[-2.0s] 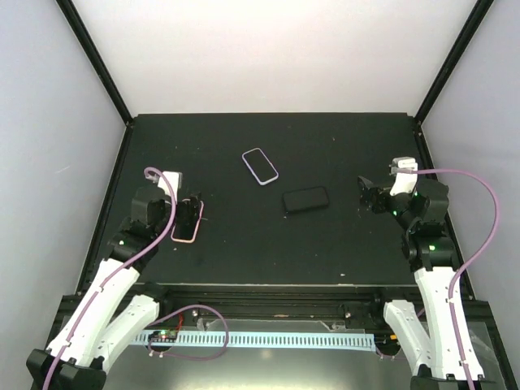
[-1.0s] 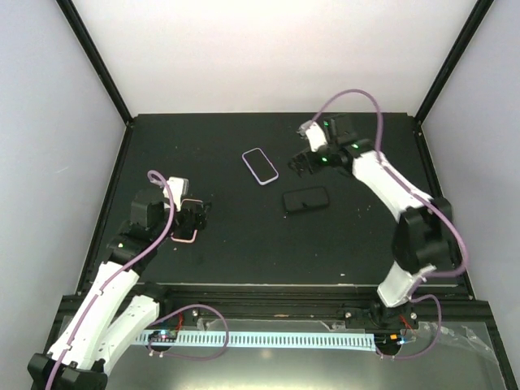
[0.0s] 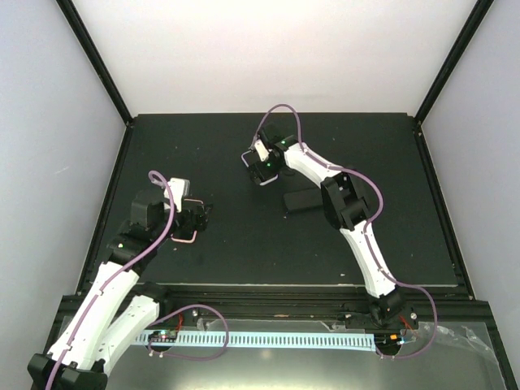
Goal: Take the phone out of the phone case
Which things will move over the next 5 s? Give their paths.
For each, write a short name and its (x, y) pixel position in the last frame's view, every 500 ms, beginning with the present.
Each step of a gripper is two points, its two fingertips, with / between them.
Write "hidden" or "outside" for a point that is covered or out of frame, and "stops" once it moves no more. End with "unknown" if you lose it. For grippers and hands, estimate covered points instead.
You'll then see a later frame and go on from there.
lavender phone case: (260, 167) (267, 197) (276, 233) (287, 242) (293, 247) (293, 247) (296, 263) (297, 263) (297, 263) (296, 263) (292, 260)
silver-edged phone with black screen: (260, 166) (267, 197) (276, 232) (287, 241) (293, 246) (293, 246) (296, 263) (297, 263) (297, 263) (296, 263) (292, 260)
left gripper: (213, 204)/(207, 214) (212, 204)/(207, 214) (215, 206)/(209, 217) (231, 219)/(226, 231) (262, 224)/(255, 234) (295, 234)/(285, 243) (297, 273)/(286, 279) (315, 255)/(303, 265) (313, 253)/(307, 264) (312, 253)/(308, 264) (306, 250)/(304, 261)
right gripper: (251, 167)/(262, 179) (267, 198)/(275, 209) (287, 231)/(293, 244) (302, 230)/(308, 247) (320, 236)/(333, 252) (330, 222)/(339, 241) (331, 219)/(340, 239) (333, 218)/(341, 239) (335, 217)/(342, 237) stops

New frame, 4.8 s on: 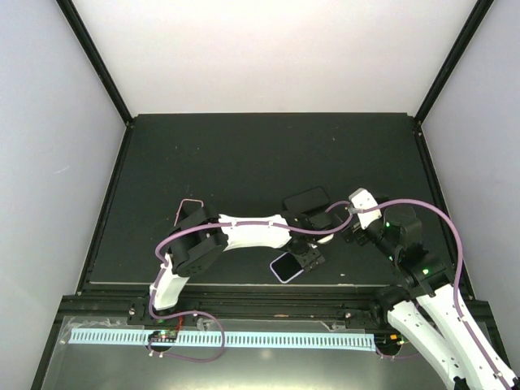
lavender phone case: (295, 262) (285, 256) (273, 228) (264, 200) (260, 192) (262, 191) (287, 184) (287, 202) (282, 208) (281, 206) (283, 210)
silver-edged phone with black screen: (295, 262) (285, 256) (273, 228) (264, 200) (260, 192) (262, 191) (286, 184) (287, 202) (282, 208) (281, 206) (283, 210)
left gripper: (310, 252)/(307, 263) (299, 245)/(297, 255) (285, 217)/(282, 226) (271, 191)/(269, 200) (265, 184)/(263, 193) (263, 177)/(262, 188) (268, 180)/(264, 190) (276, 192)/(272, 198) (276, 195)/(274, 200) (277, 196)/(275, 201) (281, 198)/(280, 203)
right gripper: (336, 215)/(343, 236) (339, 211)/(343, 229) (330, 199)/(338, 215) (301, 197)/(307, 211) (279, 201)/(279, 212) (277, 202)/(276, 210) (298, 196)/(299, 203) (298, 213)/(301, 219) (293, 220)/(296, 224) stops

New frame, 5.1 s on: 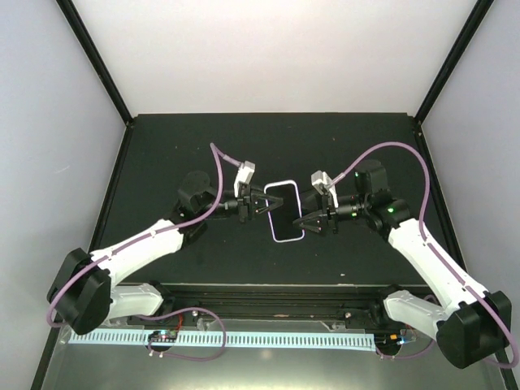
lavender phone case: (284, 211) (277, 202) (277, 206) (278, 204) (276, 206) (273, 210) (271, 210) (271, 214) (270, 215) (269, 214) (267, 203)
silver-edged phone with black screen: (284, 211) (277, 202) (277, 206) (278, 204) (276, 206) (273, 210) (271, 210) (271, 214) (270, 215) (269, 214) (267, 203)
left gripper: (283, 199)/(281, 204) (277, 189)/(275, 193) (279, 192)/(276, 197) (279, 190)/(276, 194) (276, 192)/(274, 197) (273, 196)/(271, 200) (271, 198)/(269, 202) (271, 202)/(270, 205) (270, 203)/(269, 207) (270, 201)/(268, 206) (267, 192)/(265, 196)
right gripper: (293, 221)/(297, 226) (297, 214)/(297, 230) (296, 221)/(293, 235) (296, 225)/(292, 238) (294, 225)/(291, 239) (291, 227)/(291, 242) (290, 227)/(290, 244) (290, 231)/(286, 243) (290, 233)/(286, 245) (288, 232)/(285, 242) (288, 216)/(286, 224)

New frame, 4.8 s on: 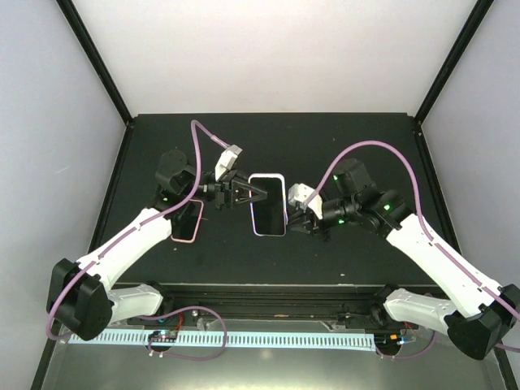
lavender phone case: (267, 205) (266, 199) (266, 194) (268, 193) (278, 197) (294, 203) (306, 212) (303, 214) (300, 224) (299, 228) (298, 228)
silver-edged phone with black screen: (267, 205) (266, 199) (266, 194) (268, 193) (277, 197) (294, 203) (304, 212) (300, 214) (297, 224) (297, 228) (296, 228)
left gripper: (267, 193)/(266, 197) (266, 188)/(264, 192) (265, 183)/(263, 188) (267, 181)/(265, 186) (270, 193)/(271, 197) (267, 222)/(276, 225) (264, 235)/(282, 245) (272, 226)/(296, 249) (281, 223)/(303, 249) (285, 221)/(307, 246) (285, 223)/(308, 242)
right gripper: (288, 218)/(286, 227) (288, 212)/(286, 218) (287, 204)/(287, 210) (287, 198)/(289, 206) (294, 202)/(295, 210) (308, 208)/(308, 216) (316, 216)/(316, 223) (312, 217)/(312, 224) (310, 225)/(310, 231) stops

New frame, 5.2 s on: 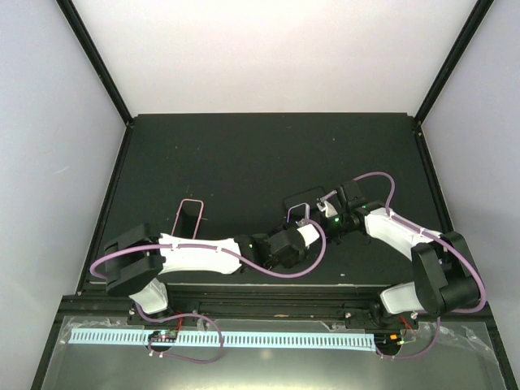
lavender phone case: (298, 227) (297, 224) (297, 223) (299, 223) (301, 220) (305, 213) (320, 197) (328, 191) (332, 189) (334, 189) (338, 185)
silver-edged phone with black screen: (296, 227) (294, 224) (291, 223) (290, 224) (288, 219) (283, 207) (273, 195) (265, 194) (261, 193) (262, 191) (264, 188)
left gripper: (285, 224)/(308, 240) (283, 225)/(304, 232) (280, 227)/(297, 232) (283, 226)/(296, 232) (282, 219)/(292, 225) (276, 209)/(285, 214) (266, 198)/(275, 204) (258, 196)/(268, 201) (253, 195)/(267, 199) (252, 195)/(270, 198) (256, 194)/(274, 197)
right gripper: (309, 227)/(309, 234) (307, 225)/(307, 231) (307, 223)/(307, 229) (307, 223)/(307, 229) (307, 223)/(307, 229) (309, 220)/(310, 224) (325, 202)/(327, 206) (333, 197)/(335, 202) (336, 196)/(338, 201) (338, 196)/(340, 201) (342, 193)/(343, 197)

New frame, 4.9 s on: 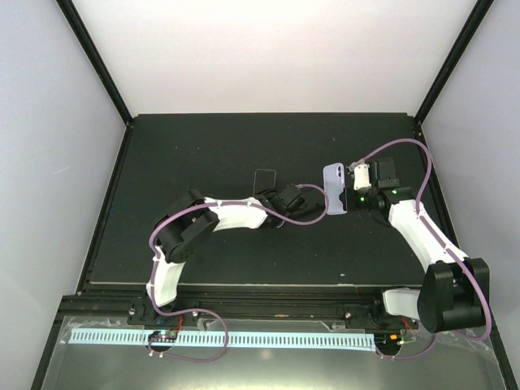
lavender phone case: (336, 188) (351, 165) (357, 180) (355, 184) (355, 188) stops
phone in black case: (306, 202) (306, 202) (306, 202) (306, 202) (306, 202) (306, 202) (306, 202) (309, 207) (313, 209) (309, 207) (288, 216)
left gripper: (254, 193)/(274, 195) (264, 201)/(279, 209) (262, 216)/(272, 221) (263, 217)/(274, 222) (273, 217)/(283, 221) (288, 210)/(300, 209) (292, 213)/(309, 203) (307, 224)/(322, 217) (312, 215)/(327, 210) (308, 211)/(323, 206) (288, 218)/(302, 213)
right gripper: (340, 196)/(341, 201) (355, 171)/(357, 176) (362, 183)/(364, 187) (360, 186)/(362, 190) (362, 189)/(364, 193) (353, 199)/(359, 207) (349, 202)/(358, 214) (350, 201)/(359, 214) (353, 198)/(362, 213) (355, 197)/(363, 212) (357, 195)/(365, 210)

